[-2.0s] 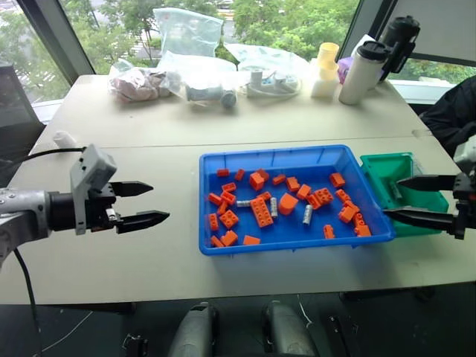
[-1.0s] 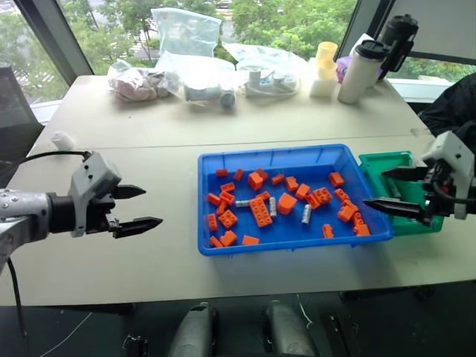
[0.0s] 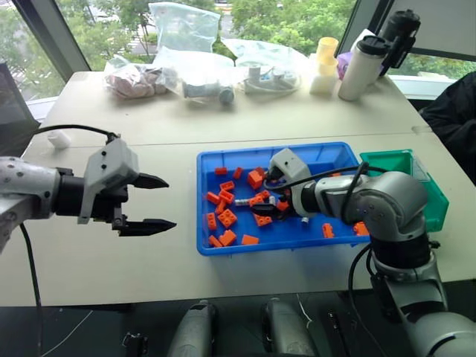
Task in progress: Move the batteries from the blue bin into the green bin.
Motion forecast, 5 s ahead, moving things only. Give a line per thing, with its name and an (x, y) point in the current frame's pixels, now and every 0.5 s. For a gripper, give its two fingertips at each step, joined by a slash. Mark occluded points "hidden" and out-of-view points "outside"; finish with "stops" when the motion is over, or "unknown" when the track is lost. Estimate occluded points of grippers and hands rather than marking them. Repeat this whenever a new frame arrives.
silver battery: (242, 202) (242, 202) (242, 202) (242, 203) (243, 203) (239, 203) (237, 203) (237, 203) (238, 195) (319, 153) (404, 156)
silver battery: (272, 206) (271, 208) hidden hidden (280, 212) (276, 211) (275, 212) (274, 211) (275, 211) stops
long orange eight-stud brick: (260, 211) (259, 210) (256, 210) (279, 185) (301, 159) (307, 188) (308, 193) (307, 193) (308, 191) stops
rounded orange block: (286, 203) hidden hidden hidden (295, 213) (291, 212) (289, 212) (289, 212) (290, 212) stops
left gripper: (170, 186)/(177, 225) (172, 184)/(180, 222) (174, 184)/(182, 221) (175, 180)/(184, 217) (176, 177)/(185, 213) (186, 183)/(194, 218) (177, 195)/(185, 232) (173, 194)/(182, 230) (174, 190)/(185, 226) (204, 167)/(214, 204) (220, 157)/(229, 194)
right gripper: (263, 186)/(248, 209) (258, 190)/(245, 216) (254, 195)/(250, 216) (280, 174)/(272, 191) (307, 152)/(295, 167) (293, 146)/(277, 170) (252, 170)/(244, 201) (241, 186)/(237, 217) (241, 189)/(238, 201) (322, 152)/(316, 159) (391, 149)/(382, 158)

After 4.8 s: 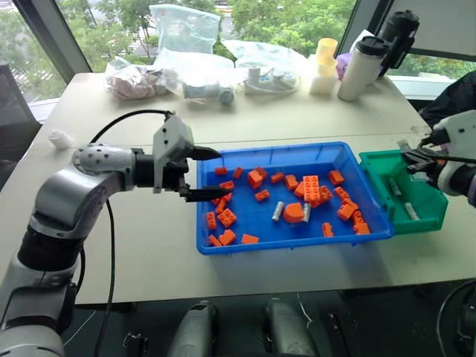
silver battery: (405, 148) (403, 169) (401, 189) hidden hidden hidden hidden (402, 195) (398, 192) hidden hidden
silver battery: (278, 211) (279, 211) (280, 211) (279, 211) (278, 211) (277, 212) (310, 177) (387, 140) (392, 179) hidden hidden
left gripper: (222, 155)/(231, 192) (219, 160)/(225, 197) (216, 165)/(220, 202) (215, 170)/(220, 209) (214, 174)/(221, 213) (214, 172)/(222, 210) (220, 164)/(228, 202) (234, 150)/(242, 188) (250, 148)/(257, 186) (246, 160)/(250, 199) (238, 167)/(243, 205)
right gripper: (408, 149)/(401, 154) (366, 149)/(354, 164) (325, 149)/(306, 174) (296, 170)/(284, 199) (283, 192)/(274, 219) (280, 202)/(273, 221) (306, 175)/(300, 185) (379, 137)/(370, 144) (407, 147)/(386, 167) (373, 160)/(353, 187) (314, 185)/(305, 216)

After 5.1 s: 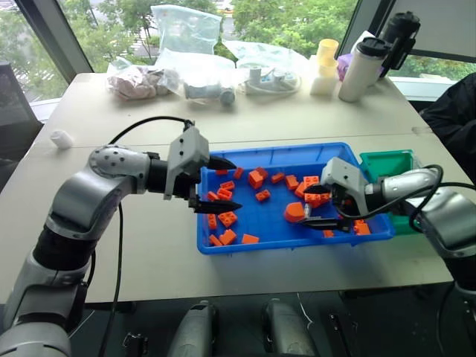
silver battery: (307, 213) (306, 213) (306, 213) (306, 213) (307, 214) (301, 211) (305, 213) (315, 207) (391, 182) (400, 207) hidden
rounded orange block: (294, 212) (287, 210) (270, 206) (252, 202) stops
left gripper: (237, 167)/(242, 206) (233, 167)/(239, 204) (233, 167)/(239, 204) (234, 167)/(239, 205) (235, 167)/(242, 205) (236, 171)/(242, 208) (237, 171)/(244, 208) (238, 167)/(246, 205) (267, 154)/(275, 190) (277, 154)/(285, 191) (227, 151)/(238, 184)
right gripper: (303, 190)/(297, 222) (295, 202)/(289, 219) (305, 190)/(299, 215) (315, 178)/(308, 210) (318, 198)/(304, 214) (311, 199)/(291, 218) (303, 200)/(294, 210) (310, 195)/(303, 200) (386, 165)/(379, 170) (422, 157)/(395, 174) (399, 156)/(373, 174)

